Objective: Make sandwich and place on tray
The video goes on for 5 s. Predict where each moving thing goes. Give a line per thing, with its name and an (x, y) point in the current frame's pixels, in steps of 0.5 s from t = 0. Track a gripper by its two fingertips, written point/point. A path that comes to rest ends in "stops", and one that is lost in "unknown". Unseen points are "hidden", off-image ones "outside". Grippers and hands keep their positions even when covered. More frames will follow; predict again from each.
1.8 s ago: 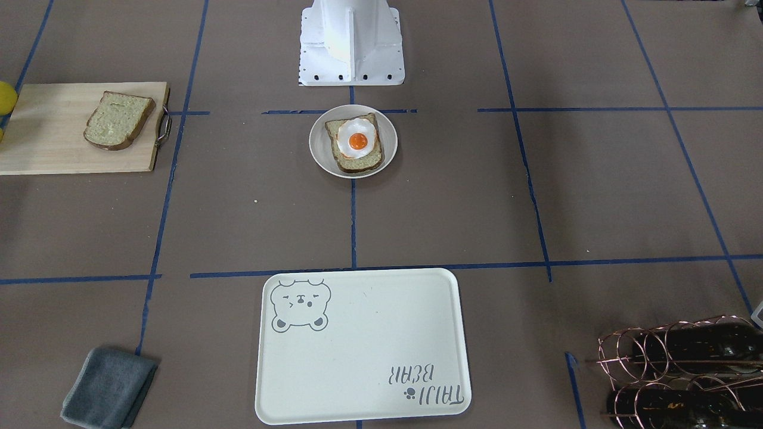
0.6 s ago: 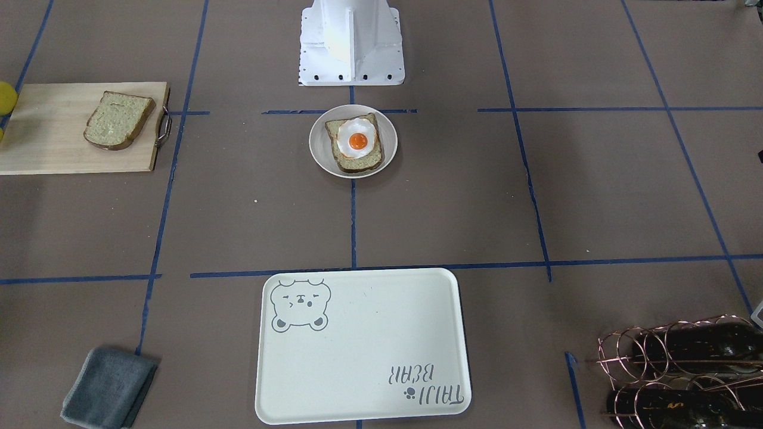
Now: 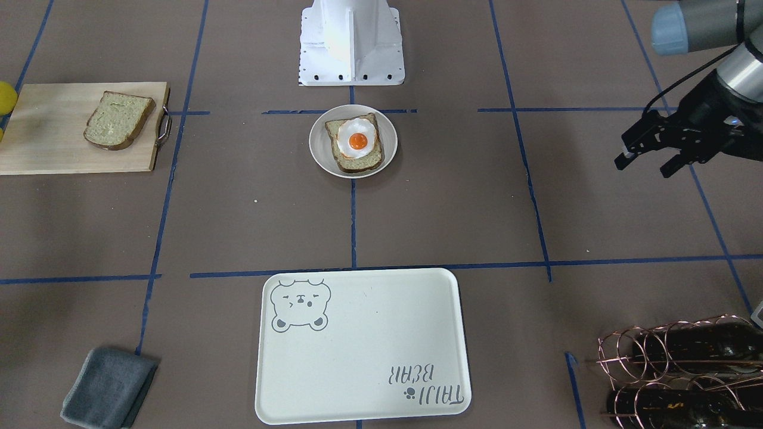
robot's left gripper: (661, 174)/(620, 167) (561, 169)/(523, 165) (523, 164)/(485, 160) (508, 162)/(470, 157) stops
robot's right gripper: outside (17, 149)/outside (81, 139)/(42, 141) (106, 132)/(68, 132) (116, 122)/(80, 122) (106, 122)/(73, 123) (108, 121)/(77, 122) (114, 119)/(86, 120) (114, 117)/(85, 119) (109, 119)/(86, 120) (101, 120)/(97, 120)

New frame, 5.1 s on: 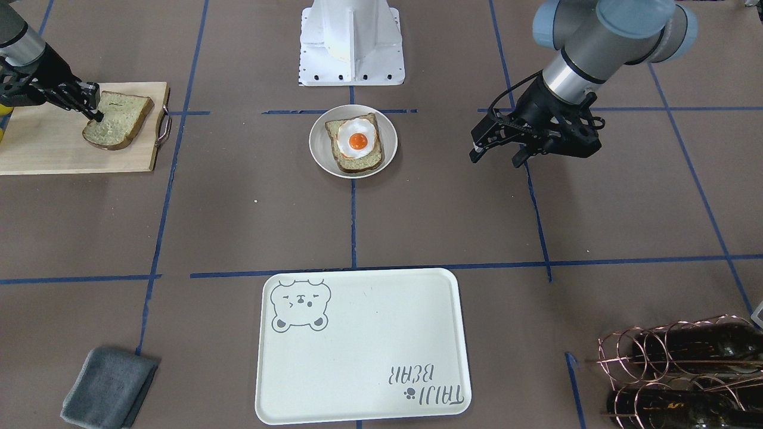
plain bread slice: (117, 119) (149, 120) (181, 120) (254, 126) (331, 133) (355, 134) stops
robot's left gripper: (511, 164)/(473, 160) (511, 164)/(473, 160) (511, 165)/(473, 160) (510, 165)/(472, 161) (510, 166)/(473, 163) (511, 167)/(473, 164) (509, 168)/(471, 164) (474, 158)/(437, 155) (429, 143)/(399, 142) (411, 142)/(389, 142) (400, 137)/(385, 137)
robot's right gripper: (101, 120)/(98, 120) (108, 115)/(105, 115) (133, 110)/(131, 111) (225, 132)/(223, 133) (323, 130)/(320, 131) (336, 131)/(333, 132) (337, 134)/(331, 136) (338, 135)/(308, 142) (305, 141)/(265, 142) (287, 142)/(245, 142) (287, 139)/(244, 140)

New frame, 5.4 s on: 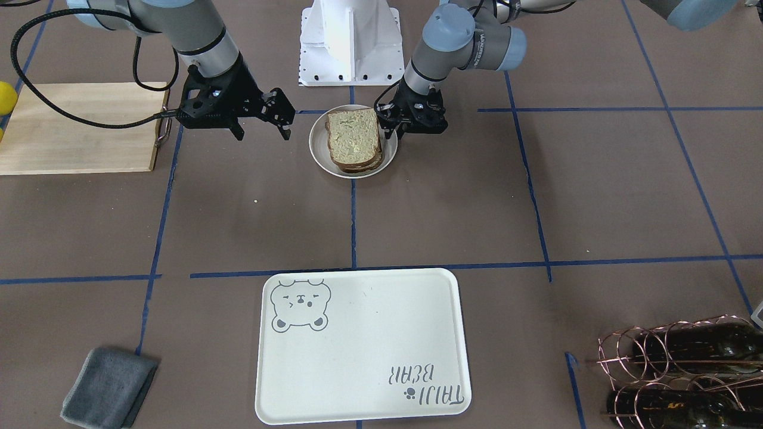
plain bread slice: (353, 136) (351, 141) (349, 145) (352, 180) (360, 243) (368, 305) (366, 319) (365, 333) stops
round white plate: (353, 142) (351, 146) (350, 149) (353, 183) (359, 247) (366, 309) (364, 323) (362, 336) stops
robot's left gripper: (394, 135)/(385, 134) (387, 132)/(386, 132) (393, 138)/(391, 138) (394, 157)/(393, 157) (384, 195)/(383, 195) (391, 261)/(391, 262) (391, 291)/(391, 292) (387, 289)/(386, 291) (399, 269)/(391, 279) (436, 217)/(410, 233) (489, 187)/(452, 192)
robot's right gripper: (286, 137)/(244, 138) (282, 137)/(240, 138) (251, 125)/(204, 127) (207, 121)/(155, 124) (144, 131)/(88, 137) (92, 135)/(34, 144) (94, 135)/(37, 144) (90, 135)/(32, 144) (87, 136)/(28, 145) (76, 141)/(16, 148) (52, 145)/outside

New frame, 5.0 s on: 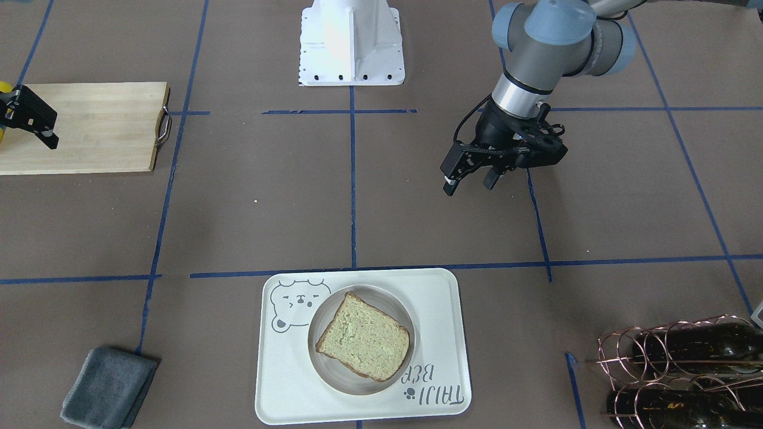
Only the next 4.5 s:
robot's left gripper: (486, 187)/(450, 192) (579, 185)/(535, 183) (723, 185)/(670, 177) outside outside stops
robot's right gripper: (54, 145)/outside outside outside outside outside outside outside outside stops

